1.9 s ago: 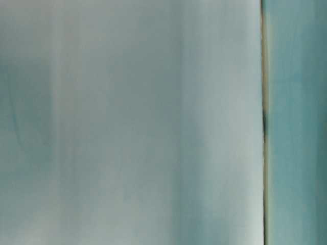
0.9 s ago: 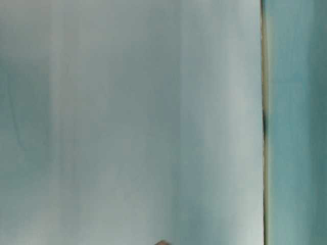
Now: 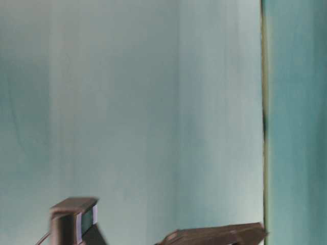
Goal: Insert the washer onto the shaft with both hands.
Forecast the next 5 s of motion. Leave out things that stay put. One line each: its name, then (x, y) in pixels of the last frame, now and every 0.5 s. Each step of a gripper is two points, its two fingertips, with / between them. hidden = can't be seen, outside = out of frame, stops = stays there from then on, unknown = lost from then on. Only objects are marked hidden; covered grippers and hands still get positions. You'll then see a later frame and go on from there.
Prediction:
left gripper: (265, 230)/(268, 234) (296, 206)/(300, 212) (308, 200)/(312, 207) (309, 204)/(322, 215) (310, 205)/(326, 223) outside outside outside outside outside outside

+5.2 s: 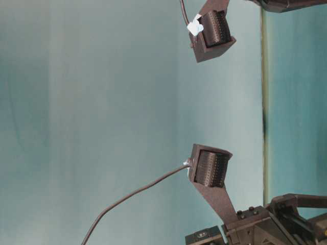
metal washer sleeve: hidden hidden hidden hidden hidden hidden hidden hidden (326, 169) (324, 165) (315, 156)
left gripper: outside outside outside outside outside outside outside outside outside (324, 167)/(326, 173) (314, 157)/(323, 160)

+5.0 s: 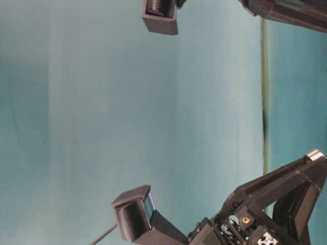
metal washer sleeve: (315, 156) (305, 152) (301, 138) (304, 126) (308, 117) (313, 111) (317, 105) (317, 97) (317, 90) (320, 83) (322, 81)
threaded metal shaft: hidden hidden hidden hidden (325, 102) (325, 98) (325, 94) (323, 95) (320, 97) (317, 99) (318, 99)
left gripper: (314, 157)/(323, 160) (305, 154)/(315, 156) (302, 140)/(311, 141) (306, 128)/(315, 128) (309, 119)/(319, 118) (313, 113)/(322, 111) (317, 107)/(326, 104) (318, 99)/(326, 95) (318, 92)/(326, 87) (320, 86)/(326, 80) (322, 83)/(326, 77)

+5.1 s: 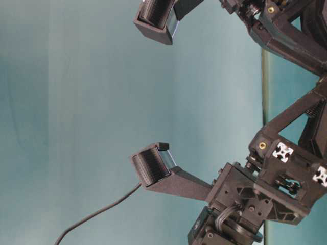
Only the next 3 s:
left gripper: (323, 82)/(326, 76) (324, 81)/(326, 75) (323, 81)/(326, 76) (319, 87)/(325, 86) (305, 131)/(321, 131) (297, 158)/(317, 161) (294, 170)/(315, 177)

